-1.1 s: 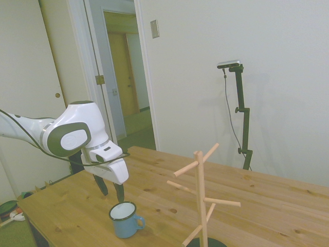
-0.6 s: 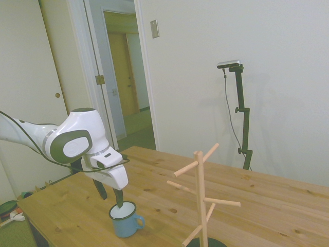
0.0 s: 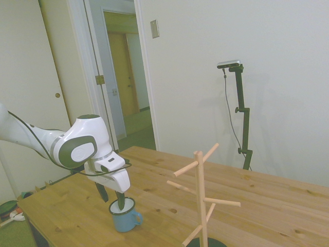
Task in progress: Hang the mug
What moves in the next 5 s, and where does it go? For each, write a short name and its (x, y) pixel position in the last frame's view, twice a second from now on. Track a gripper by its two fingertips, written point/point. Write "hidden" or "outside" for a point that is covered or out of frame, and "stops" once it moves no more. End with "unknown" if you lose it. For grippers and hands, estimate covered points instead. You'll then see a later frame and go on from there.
blue enamel mug: (124, 215) (123, 211) (121, 210) (120, 211) (113, 217) (106, 223) (105, 231) (107, 246) (105, 246) (118, 246) (130, 246)
gripper: (121, 206)/(107, 199) (118, 205)/(109, 201) (116, 206)/(111, 204) (113, 208)/(113, 208) (110, 211)/(110, 211) (101, 219)/(101, 219) (100, 224)/(100, 224) outside outside outside outside

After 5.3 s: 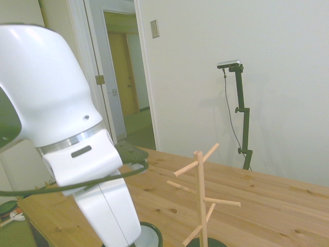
blue enamel mug: (138, 246) (139, 224) (139, 201) (140, 182) (141, 175) (142, 168) (145, 167) (149, 170) (153, 172) (156, 170) (159, 168)
gripper: outside (131, 220)/(131, 220) (135, 191)/(135, 191) (133, 177)/(133, 177) (135, 174)/(135, 174) (137, 165)/(137, 165) (134, 164)/(134, 164) (136, 169)/(136, 169) (144, 169)/(144, 169) (150, 165)/(150, 165) (153, 162)/(153, 162)

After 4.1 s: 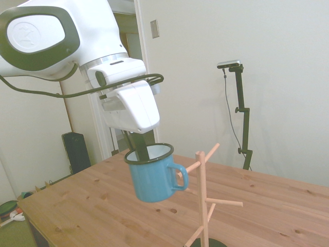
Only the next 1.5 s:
blue enamel mug: (154, 172) (157, 170) (160, 167) (162, 165)
gripper: (146, 169)/(146, 169) (151, 163)/(151, 163) (153, 162)/(153, 162) (154, 163)/(154, 163)

